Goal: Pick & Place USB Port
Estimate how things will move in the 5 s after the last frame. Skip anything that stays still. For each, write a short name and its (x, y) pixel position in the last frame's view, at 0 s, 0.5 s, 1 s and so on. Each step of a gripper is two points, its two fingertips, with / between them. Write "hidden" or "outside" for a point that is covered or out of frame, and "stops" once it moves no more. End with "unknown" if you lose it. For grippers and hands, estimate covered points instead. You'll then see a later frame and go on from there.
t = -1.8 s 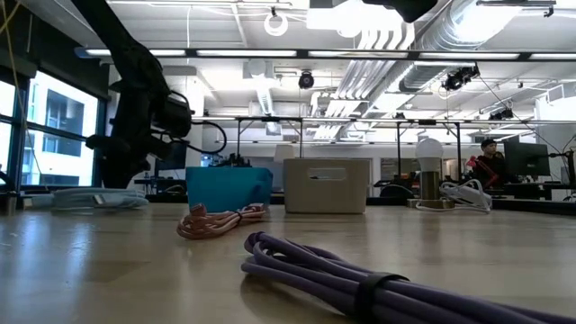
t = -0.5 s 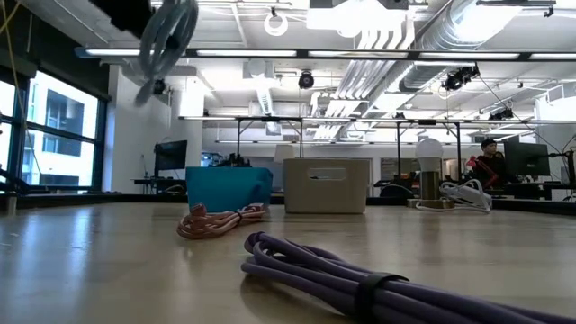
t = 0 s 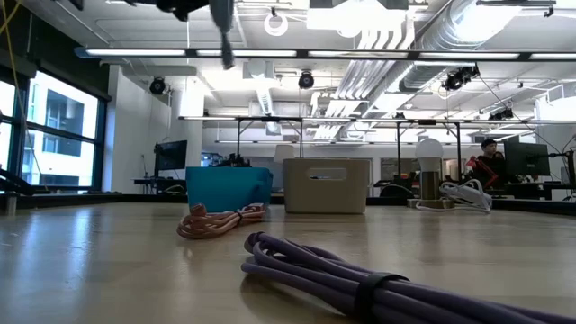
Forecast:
light blue coiled cable: (221, 5) (255, 4) (272, 7) (283, 4) (284, 4) (294, 4) (308, 2) (327, 3) (327, 25) (317, 75) (315, 114)
robot's left gripper: outside outside outside outside outside outside outside (251, 20)/(244, 13) outside outside outside
robot's right gripper: outside outside outside outside outside outside outside outside (320, 7)/(320, 7) (311, 65)/(311, 65) (313, 107)/(313, 107)

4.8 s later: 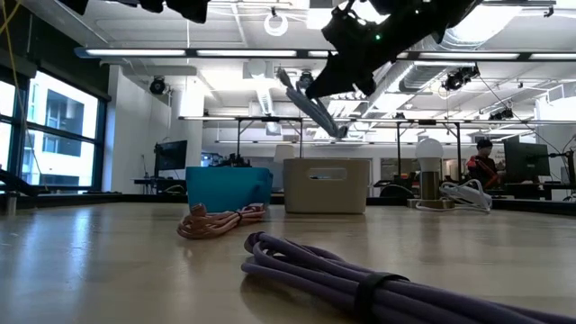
light blue coiled cable: (311, 105) (321, 128) (331, 151) (328, 178) (328, 184) stops
robot's left gripper: outside outside outside outside (205, 30)/(190, 22) (194, 55)/(178, 47) (185, 66)/(167, 57) (188, 84)/(171, 74) (213, 90)/(193, 85) (194, 39)/(172, 31) (169, 38)/(146, 32)
robot's right gripper: (306, 94)/(306, 94) (319, 116)/(319, 116) (319, 116)/(321, 119) (317, 115)/(321, 119) (322, 87)/(322, 93) outside/(363, 8) outside/(388, 3) (405, 1)/(395, 11) (402, 10)/(392, 20) (350, 72)/(342, 78) (305, 105)/(299, 109)

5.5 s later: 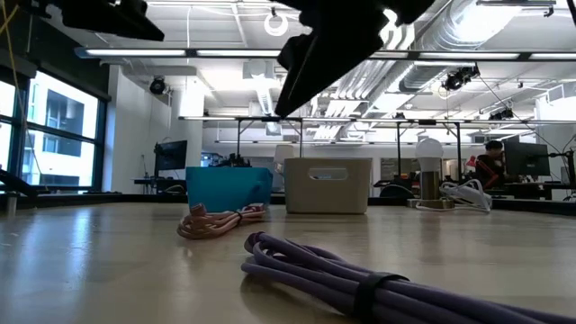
robot's left gripper: (163, 36)/(143, 33) (147, 33)/(131, 31) (152, 46)/(139, 43) (157, 67)/(145, 65) (173, 98)/(159, 93) (203, 149)/(195, 135) (225, 142)/(221, 126) (211, 168)/(218, 154) (223, 178)/(235, 161) (224, 185)/(238, 172) (225, 211)/(237, 204)
robot's right gripper: (288, 101)/(275, 112) (266, 146)/(252, 149) (269, 173)/(251, 170) (272, 172)/(252, 169) (292, 122)/(275, 118) (356, 126)/(333, 116) (413, 134)/(380, 124) (452, 121)/(408, 107) (456, 118)/(410, 104) (459, 118)/(413, 105) (488, 113)/(432, 101)

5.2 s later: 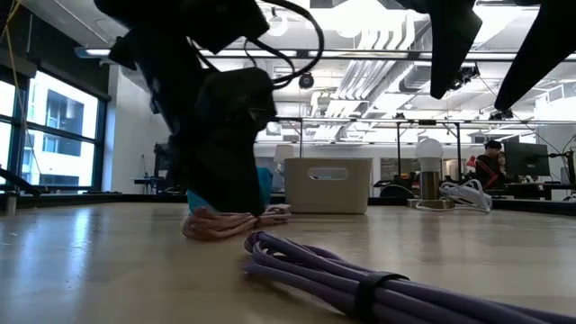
pink coiled cable: (234, 222) (254, 204) (265, 126) (251, 41) (247, 70) (243, 99) (239, 124) (239, 131) (237, 146) hidden hidden
robot's left gripper: (238, 231)/(251, 224) (246, 244)/(247, 244) (284, 119)/(284, 119) (239, 35)/(239, 35) (221, 36)/(221, 36) (232, 106)/(232, 106) (246, 115)/(246, 115) (239, 123)/(239, 123) (242, 144)/(242, 144) (239, 145)/(249, 140) (246, 72)/(252, 67)
robot's right gripper: (493, 112)/(435, 100) (521, 107)/(454, 96) (518, 90)/(460, 74) (499, 23)/(456, 16) (453, 19)/(427, 8) (427, 32)/(408, 19) (409, 40)/(394, 25) (440, 32)/(416, 18) outside outside outside

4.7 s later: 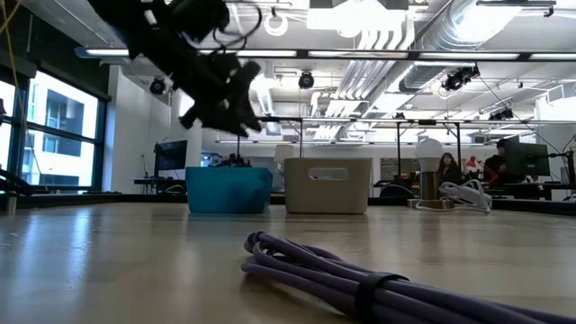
robot's left gripper: (247, 134)/(258, 128) (220, 49)/(222, 44) (165, 63)/(158, 63) (144, 88)/(134, 88) (137, 76)/(120, 76) (135, 75)/(117, 75) (132, 73)/(112, 73) (130, 75)/(109, 74) (129, 75)/(108, 75) (125, 73)/(102, 73) (125, 74)/(101, 75)
robot's right gripper: outside outside outside outside outside outside/(306, 8) (334, 53)/(382, 120) (416, 140)/(472, 230) (328, 124)/(419, 222) (296, 236)/(376, 273) (282, 242)/(356, 270)

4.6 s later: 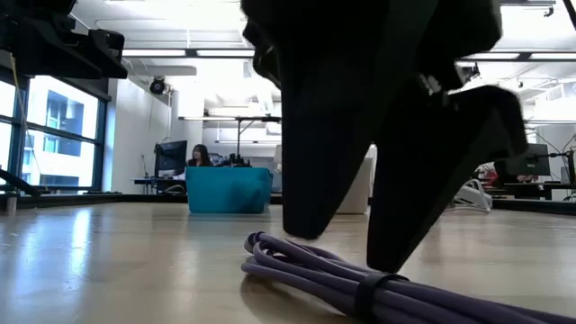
purple coiled cable: (387, 290) (386, 290) (385, 290) (383, 290) (333, 162) (302, 86) (272, 37) (248, 17) (234, 14) (220, 13) (213, 16)
robot's left gripper: (125, 73)/(102, 73) (124, 76)/(100, 77) (123, 78)/(99, 79) (122, 79)/(98, 80) (126, 67)/(102, 67) (156, 18)/(137, 14) (182, 8)/(165, 3) (205, 6)/(188, 1) outside outside (212, 0)/outside
robot's right gripper: (289, 239)/(368, 272) (283, 244)/(357, 271) outside outside (241, 123)/(241, 123) (252, 32)/(252, 32) outside outside outside outside outside

